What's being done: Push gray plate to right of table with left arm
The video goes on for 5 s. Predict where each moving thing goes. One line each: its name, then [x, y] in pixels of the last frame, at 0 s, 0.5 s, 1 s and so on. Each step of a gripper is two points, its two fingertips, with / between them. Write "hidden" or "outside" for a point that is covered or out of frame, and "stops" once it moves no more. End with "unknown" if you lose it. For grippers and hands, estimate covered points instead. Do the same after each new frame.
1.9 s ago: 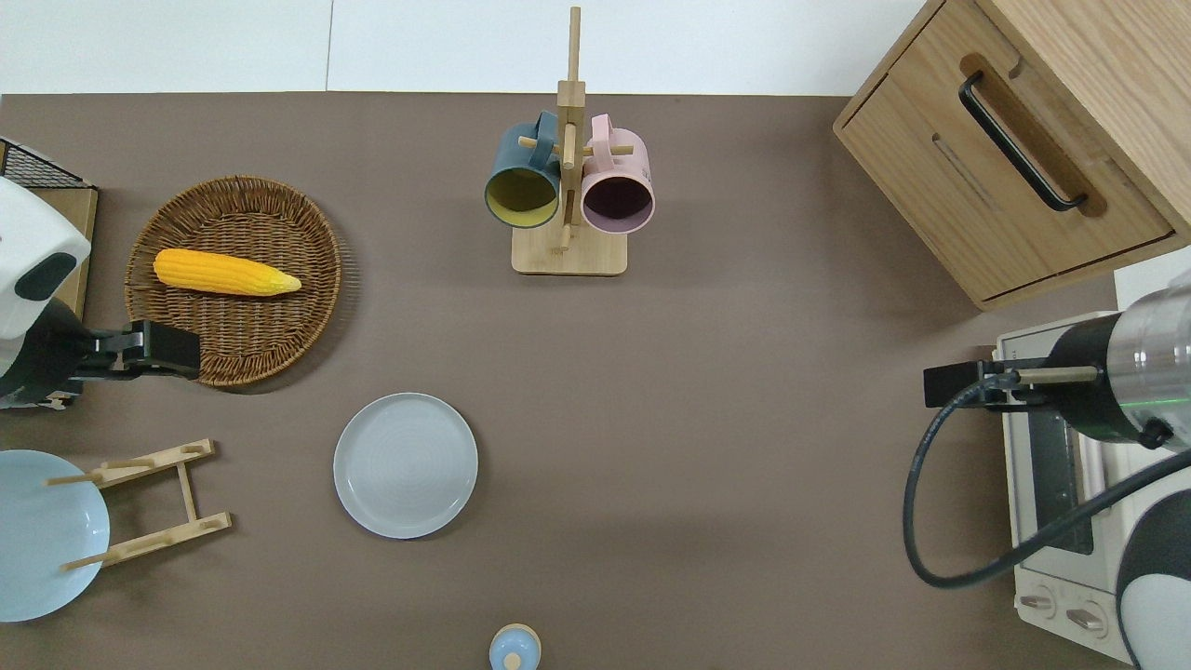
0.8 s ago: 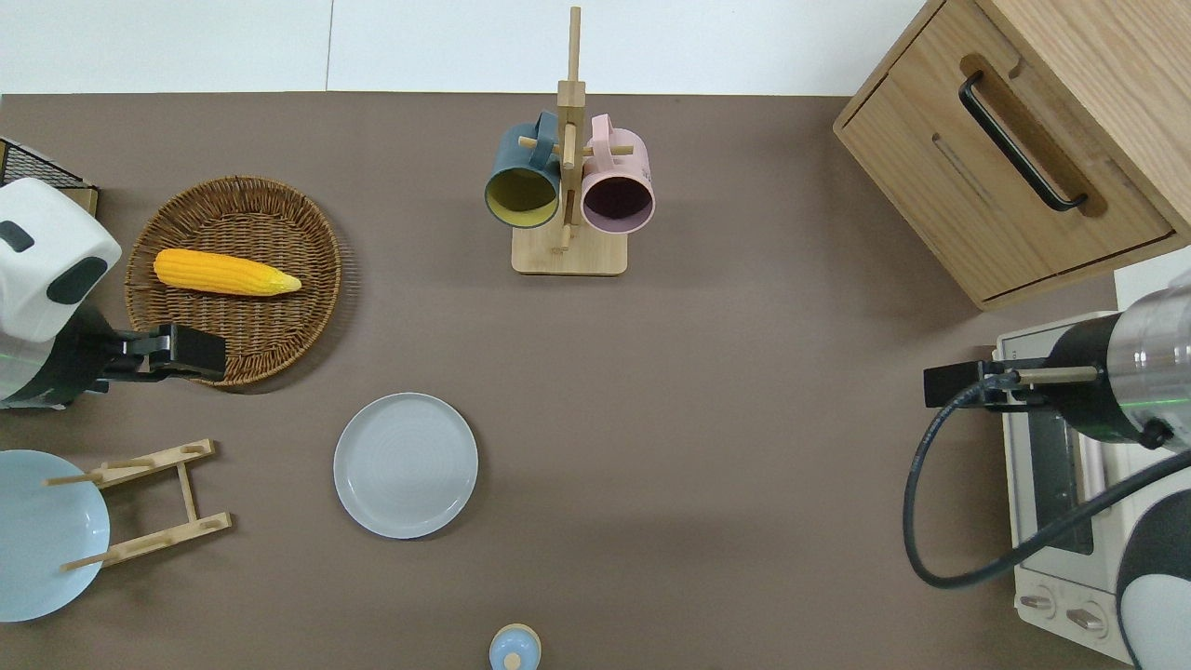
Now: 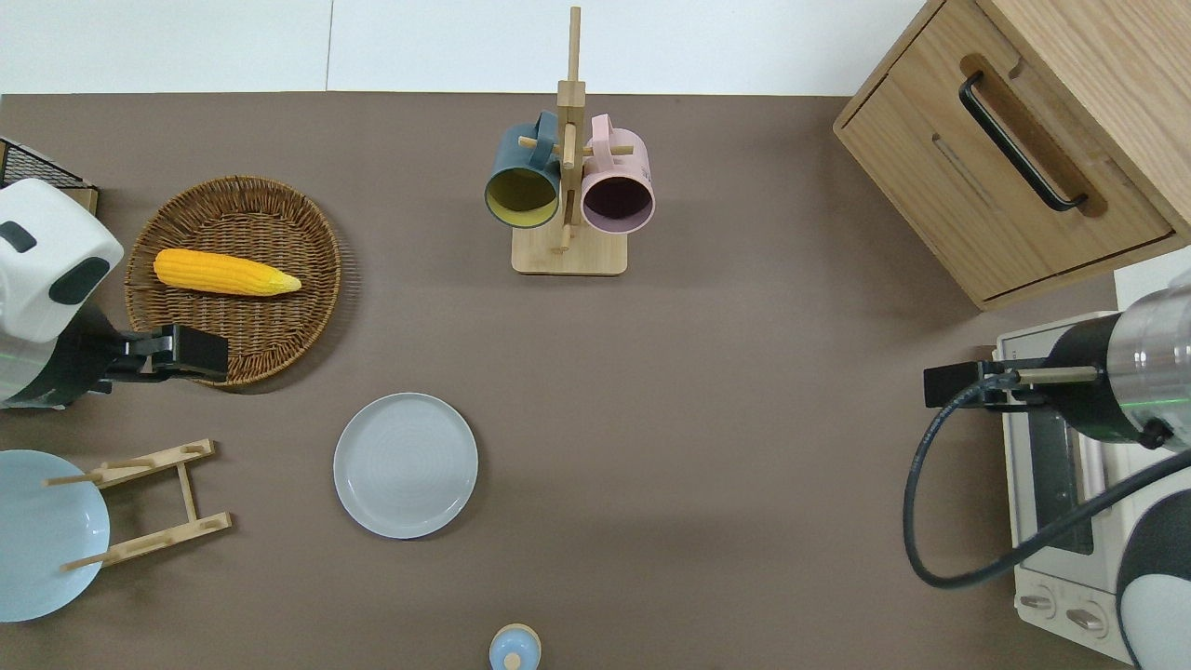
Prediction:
gray plate: [406, 465] [406, 465] [406, 465] [406, 465] [406, 465] [406, 465] [406, 465] [406, 465] [406, 465] [409, 465] [460, 465]
left gripper: [221, 350]/[221, 361] [249, 367]/[249, 377] [277, 383]/[277, 393] [303, 401]/[303, 411] [318, 426]/[318, 435] [325, 435]/[325, 445] [343, 449]/[343, 458] [358, 461]/[358, 469] [362, 465]/[362, 473] [363, 465]/[363, 473] [420, 468]/[421, 475]

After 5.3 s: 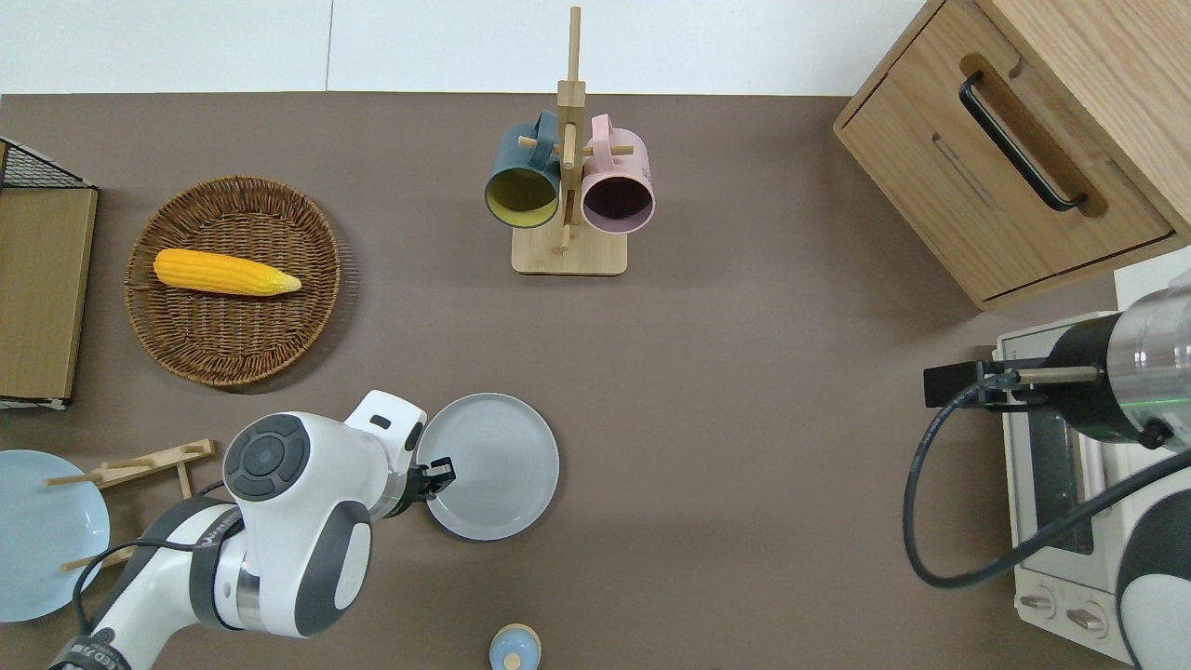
gray plate: [488, 465] [544, 469] [586, 475] [614, 480] [661, 479] [680, 476] stops
left gripper: [450, 469]/[452, 476] [509, 475]/[511, 483] [553, 486]/[555, 493] [579, 490]/[581, 497] [626, 490]/[628, 498] [646, 488]/[648, 495] [651, 487]/[653, 494] [662, 481]/[664, 488] [613, 457]/[615, 465] [518, 416]/[519, 426] [415, 387]/[415, 398]

